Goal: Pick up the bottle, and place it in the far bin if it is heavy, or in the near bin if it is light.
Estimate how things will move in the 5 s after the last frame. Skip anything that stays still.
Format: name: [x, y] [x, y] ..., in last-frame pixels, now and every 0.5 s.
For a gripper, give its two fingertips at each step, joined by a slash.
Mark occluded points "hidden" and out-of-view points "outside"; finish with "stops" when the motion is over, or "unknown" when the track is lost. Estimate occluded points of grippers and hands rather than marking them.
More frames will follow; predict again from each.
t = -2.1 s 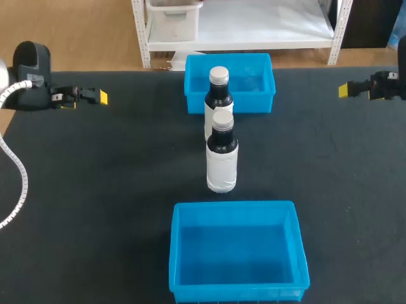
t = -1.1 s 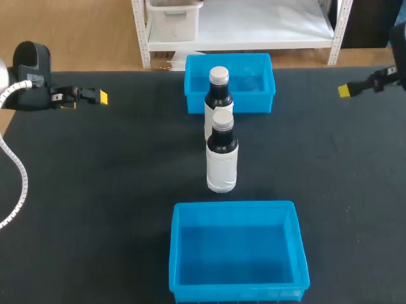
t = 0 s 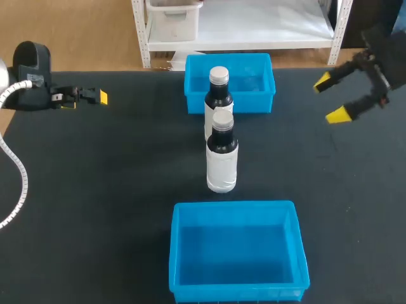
robot's right gripper: [326, 119]/[314, 91] [276, 138]/[264, 113] [245, 152]/[236, 126] [226, 154]/[220, 128] [220, 150]/[217, 124] [215, 148]/[213, 121] [215, 147]/[213, 121] [215, 146]/[213, 121] [214, 141]/[213, 124] [214, 139]/[213, 126] [213, 140]/[212, 127]

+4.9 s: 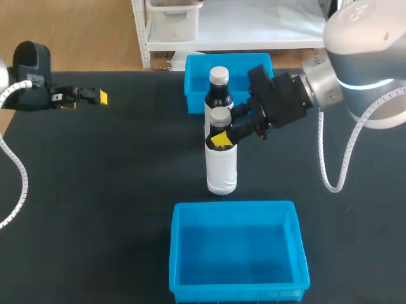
dark bottle with white label: [221, 153] [226, 143] [234, 134] [245, 128] [275, 119] [310, 107] [327, 79] [313, 51] [278, 36] [254, 39] [229, 42]
robot's right gripper: [213, 140]/[212, 128] [218, 131]/[217, 118] [226, 122]/[225, 108] [237, 116]/[235, 102] [264, 108]/[263, 94] [305, 94]/[305, 81] [328, 65]/[329, 53] [308, 28]/[311, 16] [271, 19]/[273, 8] [239, 21]/[240, 11] [217, 28]/[220, 18]

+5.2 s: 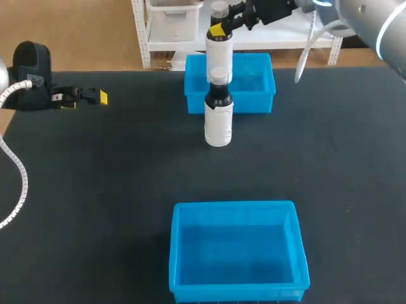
dark bottle with white label: [219, 44] [213, 54] [209, 66] stops
robot's right gripper: [211, 31]/[214, 22] [202, 44]/[205, 35] [201, 53]/[205, 44] [202, 57]/[208, 42] [235, 52]/[239, 36] [277, 54]/[276, 39] [260, 84]/[252, 67] [239, 99]/[232, 80] [226, 102]/[223, 81] [215, 105]/[214, 84] [213, 101]/[212, 81]

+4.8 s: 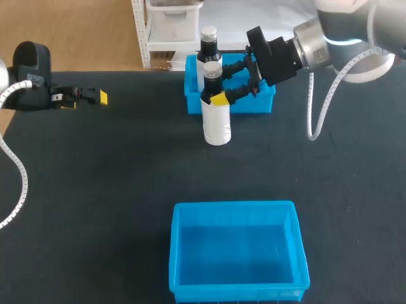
dark bottle with white label: [215, 105] [218, 106] [218, 107] [218, 108] [218, 108] [222, 106] [230, 102] [272, 94] [320, 91] [292, 127] [245, 172]
robot's right gripper: [212, 102]/[212, 82] [217, 103]/[215, 84] [223, 104]/[223, 85] [223, 100]/[223, 78] [214, 100]/[214, 79] [211, 95]/[211, 84] [219, 89]/[218, 79] [263, 75]/[264, 66] [316, 70]/[316, 60] [309, 102]/[305, 89] [235, 161]/[227, 143]

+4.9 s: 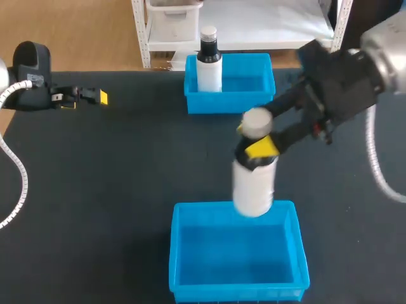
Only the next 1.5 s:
dark bottle with white label: [255, 164] [206, 201] [206, 217] [206, 219]
robot's right gripper: [248, 150]/[241, 133] [198, 192]/[189, 173] [198, 211]/[190, 192] [206, 217]/[194, 192]

